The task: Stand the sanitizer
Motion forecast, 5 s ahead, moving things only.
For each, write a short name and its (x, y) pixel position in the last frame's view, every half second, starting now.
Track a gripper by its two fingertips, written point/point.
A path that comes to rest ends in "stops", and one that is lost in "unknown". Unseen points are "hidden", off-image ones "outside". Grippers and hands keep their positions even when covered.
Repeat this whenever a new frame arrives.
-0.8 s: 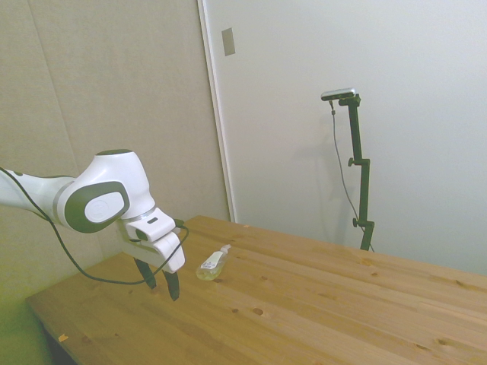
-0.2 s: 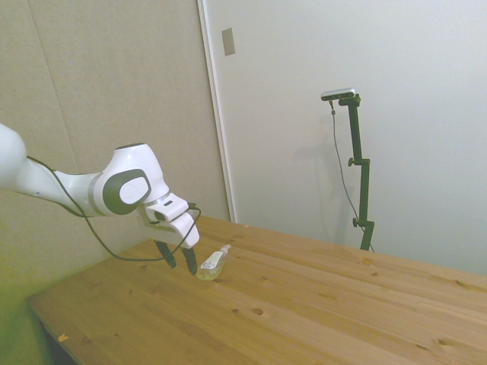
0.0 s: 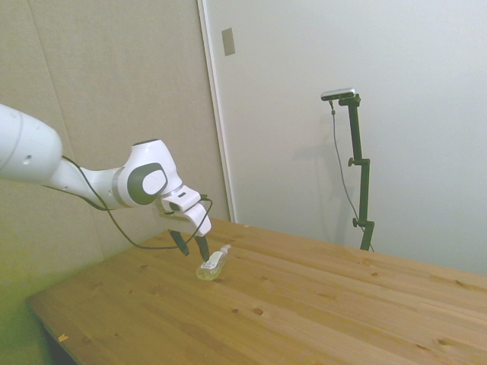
clear sanitizer pump bottle: (212, 265) (212, 265) (212, 265) (213, 265) (213, 265) (214, 265) (214, 265) (217, 262) (221, 256) (232, 250) (242, 245)
gripper: (205, 259)/(187, 253) (229, 242)/(213, 238) (236, 242)/(220, 238) (236, 248)/(219, 244) (240, 251)/(223, 247) (240, 252)/(229, 249) (237, 252)/(234, 251) (239, 247)/(238, 246) (240, 232)/(238, 231) (248, 219)/(247, 219) (251, 217)/(250, 216)

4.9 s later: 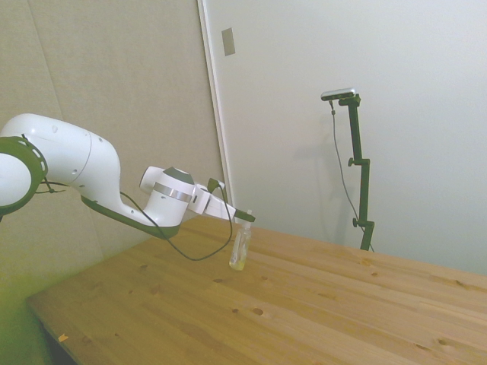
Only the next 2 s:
gripper: (251, 218)/(250, 217) (246, 216)/(245, 215) (243, 216)/(242, 216) (247, 222)/(244, 220) (243, 226)/(237, 220)

